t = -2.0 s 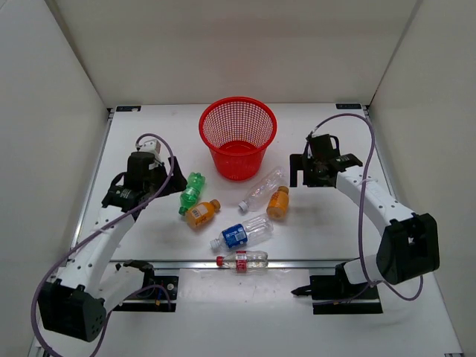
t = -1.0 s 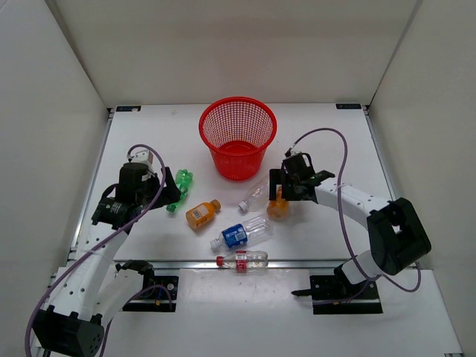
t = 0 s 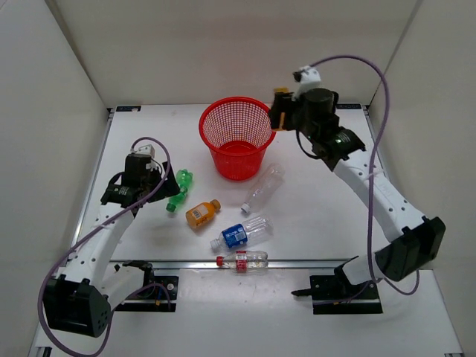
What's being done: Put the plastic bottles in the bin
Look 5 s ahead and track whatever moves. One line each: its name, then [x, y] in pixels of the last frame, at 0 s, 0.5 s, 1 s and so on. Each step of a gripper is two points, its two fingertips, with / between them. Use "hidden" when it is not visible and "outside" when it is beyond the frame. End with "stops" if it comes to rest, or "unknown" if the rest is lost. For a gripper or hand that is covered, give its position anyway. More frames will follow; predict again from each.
small orange bottle: [281, 109] [235, 152] [231, 150] [229, 151] [228, 151] [224, 150] stops
green bottle: [179, 190] [181, 190] [182, 189] [184, 160] [208, 82] [242, 144] [238, 157] stops
clear unlabelled bottle: [263, 188] [263, 188] [263, 188] [263, 188] [263, 188] [263, 188] [263, 188] [275, 186] [286, 114] [237, 119] [235, 131]
robot's left gripper: [154, 194]/[178, 188] [163, 194]/[185, 187] [171, 192]/[192, 187] [170, 170]/[188, 167] [210, 73]/[230, 72] [225, 103]/[250, 106] [166, 170]/[191, 167] [165, 190]/[188, 186] [171, 197]/[194, 194] [182, 196]/[203, 195] [187, 204]/[209, 205]
robot's right gripper: [270, 112]/[289, 109] [229, 129]/[252, 116] [284, 130]/[311, 123] [316, 166]/[343, 170] [294, 183]/[319, 186] [274, 178]/[298, 183] [258, 176]/[281, 184] [271, 176]/[283, 181] [289, 100]/[305, 102] [228, 110]/[239, 104] [235, 104]/[259, 94]

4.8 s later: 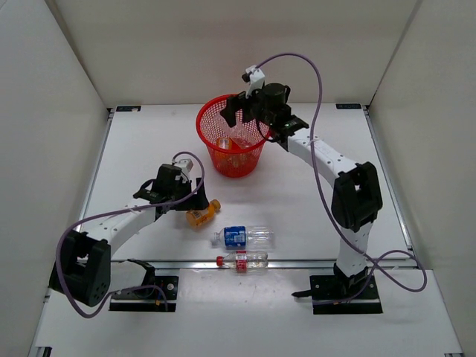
orange bottle with white label: [202, 213] [198, 214] [199, 168] [216, 120] [243, 142] [242, 144] stops
blue-label bottle: [243, 237] [243, 237] [243, 237] [243, 237] [243, 237] [243, 238] [238, 215] [238, 147] [239, 120] [236, 130] [236, 134]
robot's left gripper: [187, 204]/[208, 204] [191, 211]/[211, 213] [191, 192]/[209, 193] [209, 96]/[230, 98] [215, 112]/[239, 115] [169, 183]/[193, 181] [163, 195]/[187, 192] [161, 195]/[185, 191] [163, 199]/[186, 193] [188, 199]/[210, 203] [238, 233]/[247, 250]
robot's right gripper: [222, 111]/[243, 100] [306, 126]/[333, 129] [313, 175]/[339, 182] [296, 187]/[322, 182] [265, 212]/[281, 192] [237, 245]/[238, 218] [238, 231]/[241, 215] [225, 160]/[234, 141] [227, 111]/[239, 95] [237, 113]/[259, 96] [318, 151]/[344, 156]

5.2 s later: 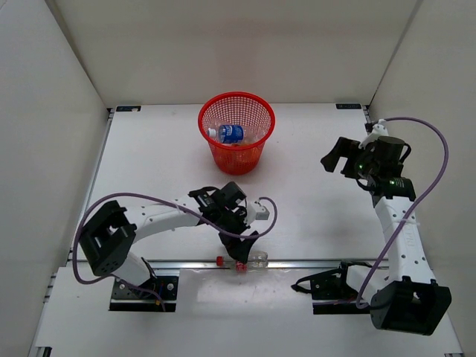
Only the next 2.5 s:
red-label bottle: [242, 261] [242, 260] [242, 247] [246, 193] [246, 97] [256, 112]
robot's left gripper: [238, 244]/[246, 262] [241, 242]/[250, 264] [242, 247]/[249, 266] [253, 186]/[266, 201] [242, 76]/[262, 81] [230, 110]/[254, 115]
robot's right gripper: [322, 160]/[348, 165] [323, 168]/[347, 175] [322, 175]/[346, 182] [328, 173]/[352, 181] [328, 168]/[353, 176] [333, 169]/[359, 178]

